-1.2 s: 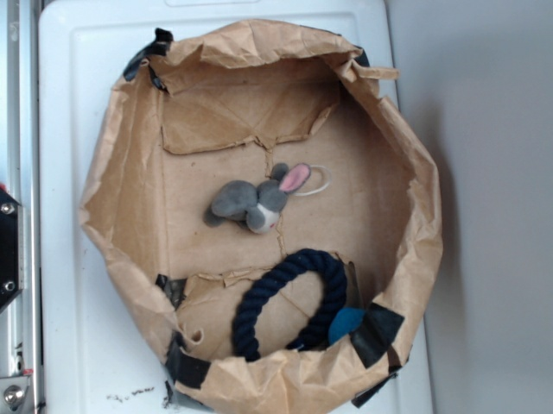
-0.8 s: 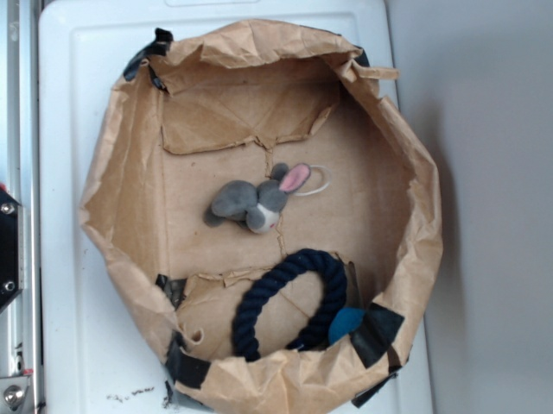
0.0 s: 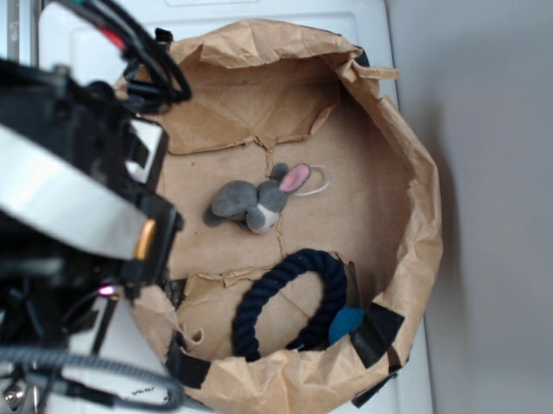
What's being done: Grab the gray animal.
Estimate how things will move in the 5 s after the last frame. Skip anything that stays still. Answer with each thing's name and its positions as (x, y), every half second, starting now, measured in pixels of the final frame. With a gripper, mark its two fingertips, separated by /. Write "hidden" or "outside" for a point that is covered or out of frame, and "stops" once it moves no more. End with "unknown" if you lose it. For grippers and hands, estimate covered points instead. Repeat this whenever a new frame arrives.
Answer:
gray plush bunny: (256, 199) (256, 199) (256, 199) hidden hidden (256, 199) (256, 199) (256, 199) (257, 191) (264, 187) (270, 183)
black robot gripper: (154, 148)/(112, 295) (202, 111)/(146, 242) (207, 107)/(153, 234) (302, 136)/(269, 274) (333, 151)/(308, 287) (324, 152)/(300, 278) (283, 134)/(251, 248) (258, 126)/(239, 240) (258, 134)/(250, 226) (263, 146)/(255, 215) (268, 157)/(260, 204)

